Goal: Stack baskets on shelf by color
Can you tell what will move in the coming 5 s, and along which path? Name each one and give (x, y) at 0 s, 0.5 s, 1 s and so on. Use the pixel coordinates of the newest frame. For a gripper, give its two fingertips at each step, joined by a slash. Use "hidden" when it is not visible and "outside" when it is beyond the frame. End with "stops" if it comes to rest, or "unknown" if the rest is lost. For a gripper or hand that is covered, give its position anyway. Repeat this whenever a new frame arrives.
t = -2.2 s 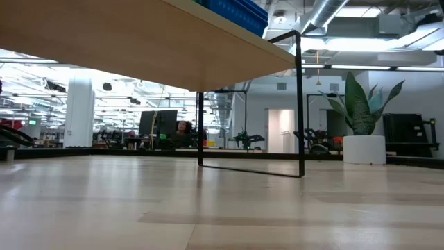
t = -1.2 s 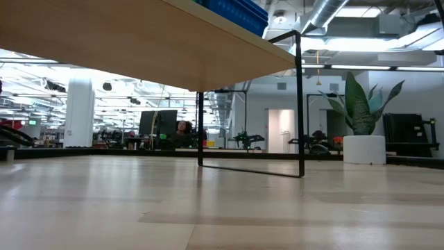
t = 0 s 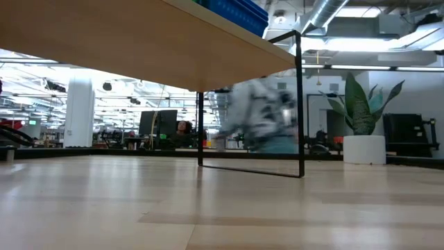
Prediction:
right gripper: outside outside outside (354, 32)/(362, 17) (352, 57)/(360, 45) (354, 72)/(362, 61) (355, 81)/(364, 72) stops

